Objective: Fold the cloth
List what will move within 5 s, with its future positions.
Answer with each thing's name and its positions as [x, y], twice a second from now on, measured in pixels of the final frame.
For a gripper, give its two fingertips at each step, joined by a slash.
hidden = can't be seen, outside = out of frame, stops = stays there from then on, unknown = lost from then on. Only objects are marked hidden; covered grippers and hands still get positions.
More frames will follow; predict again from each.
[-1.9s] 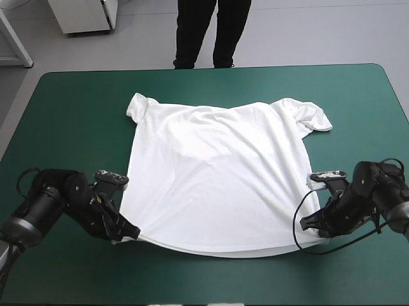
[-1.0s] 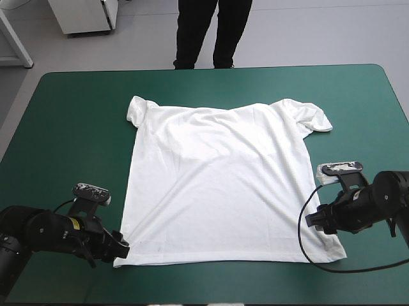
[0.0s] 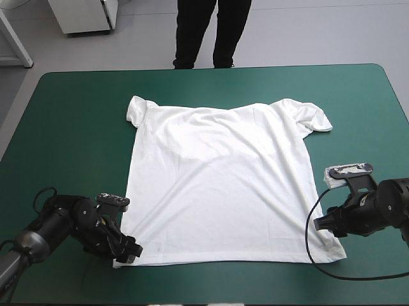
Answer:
white T-shirt: [224, 182] [224, 182] [224, 182] [224, 182] [223, 181] [211, 147] [204, 109] [203, 80] [202, 51] [207, 62] [214, 92]
left gripper: [130, 262]/[124, 247] [123, 253]/[123, 249] [127, 253]/[126, 249] [130, 254]/[130, 251] [132, 255]/[132, 252] [101, 168]/[101, 163] outside outside outside outside [157, 74]/[157, 71]
right gripper: [336, 237]/[330, 211] [335, 235]/[328, 210] [331, 266]/[328, 246] [323, 265]/[323, 248] [312, 256]/[312, 247] [321, 149]/[321, 144] outside outside outside outside [293, 83]/[293, 80]

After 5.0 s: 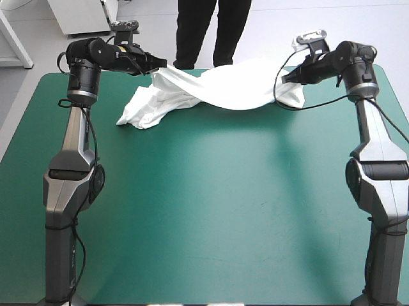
white T-shirt: [214, 91] [214, 106] [214, 122] [216, 147] [220, 176] [221, 186] [221, 189] stops
left gripper: [157, 71]/[157, 68] [147, 116]/[147, 113] [137, 161]/[138, 158] [121, 214]/[121, 211] [120, 252]/[121, 248] [120, 265]/[121, 262] [121, 271]/[122, 256] [127, 239]/[129, 219] [135, 185]/[137, 168] [131, 159]/[133, 143] [135, 161]/[132, 147]
right gripper: [293, 82]/[293, 78] [302, 106]/[301, 103] [310, 130]/[310, 127] [323, 176]/[322, 172] [331, 244]/[330, 240] [333, 273]/[332, 269] [333, 266]/[329, 250] [324, 220]/[319, 197] [308, 153]/[305, 132] [302, 140]/[300, 120] [301, 139]/[299, 119]

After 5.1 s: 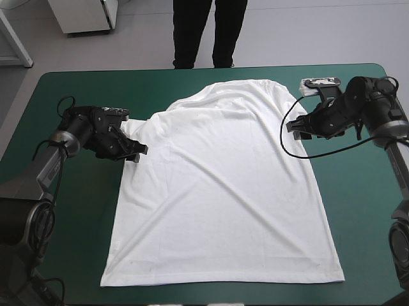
white T-shirt: [221, 190] [221, 190] [221, 190] [221, 190] [221, 190] [218, 180] [209, 144] [210, 99] [211, 55] [214, 69] [217, 101]
left gripper: [136, 162]/[132, 148] [138, 168]/[132, 158] [134, 166]/[134, 163] [138, 166]/[138, 163] [138, 165]/[138, 161] [131, 144]/[131, 141] [115, 93]/[115, 90] [109, 59]/[109, 56] [103, 25]/[103, 22] [123, 43]/[123, 39] [138, 88]/[138, 85]
right gripper: [301, 139]/[299, 119] [300, 141]/[298, 121] [294, 149]/[296, 132] [292, 155]/[296, 142] [296, 154]/[297, 150] [297, 139]/[297, 135] [311, 86]/[310, 83] [312, 50]/[312, 47] [314, 14]/[314, 12] [306, 38]/[306, 34] [303, 82]/[303, 79]

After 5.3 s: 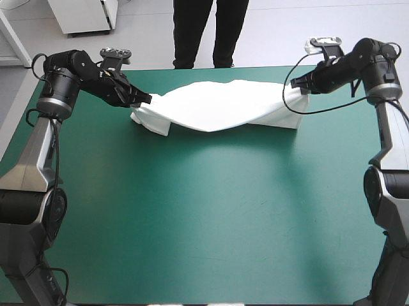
white T-shirt: [220, 105] [224, 121] [222, 140] [220, 152] [220, 155] stops
left gripper: [138, 106]/[139, 103] [132, 152]/[133, 148] [127, 183]/[128, 180] [123, 196]/[123, 193] [119, 195]/[121, 184] [115, 178]/[119, 163] [118, 148]/[122, 135] [123, 146]/[126, 134] [130, 146]/[130, 143] [132, 128]/[132, 124] [141, 132]/[142, 129]
right gripper: [303, 93]/[303, 90] [315, 130]/[315, 127] [316, 165]/[316, 161] [311, 190]/[312, 187] [310, 188]/[311, 177] [310, 181]/[312, 165] [312, 174]/[314, 155] [311, 171]/[313, 152] [307, 162]/[311, 143] [304, 162]/[308, 143] [303, 161]/[307, 142]

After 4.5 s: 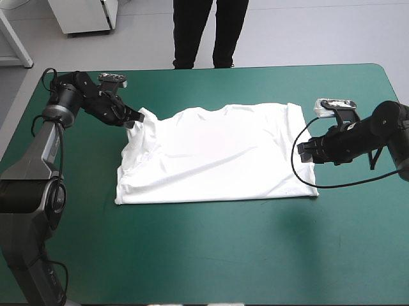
left gripper: [132, 128]/[132, 124] [141, 132]/[142, 129] [151, 137]/[151, 133] [149, 133]/[152, 124] [134, 119]/[139, 104] [128, 115]/[132, 100] [128, 115]/[132, 100] [126, 115]/[130, 99] [124, 114]/[128, 98] [122, 114]/[127, 98] [116, 119]/[120, 103]
right gripper: [304, 162]/[308, 143] [303, 161]/[307, 142] [302, 160]/[306, 141] [307, 152]/[310, 133] [309, 138]/[312, 120] [300, 140]/[303, 125] [300, 147]/[304, 135] [306, 147]/[307, 144] [304, 144]/[304, 140] [286, 149]/[287, 146] [282, 146]/[283, 140]

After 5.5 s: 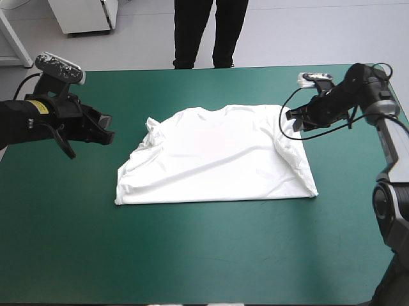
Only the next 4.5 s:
left gripper: [102, 133]/[107, 117] [93, 159]/[96, 142] [113, 181]/[116, 166] [123, 194]/[127, 178] [130, 197]/[130, 185] [129, 196]/[130, 188] [129, 194]/[131, 191] [129, 194]/[131, 191] [129, 196]/[131, 193] [121, 195]/[122, 192]
right gripper: [295, 131]/[297, 118] [346, 171]/[342, 147] [330, 189]/[327, 166] [329, 188]/[325, 164] [324, 189]/[320, 167] [314, 191]/[313, 172] [303, 192]/[307, 177] [305, 194]/[308, 186] [302, 191]/[303, 187] [303, 191]/[304, 187]

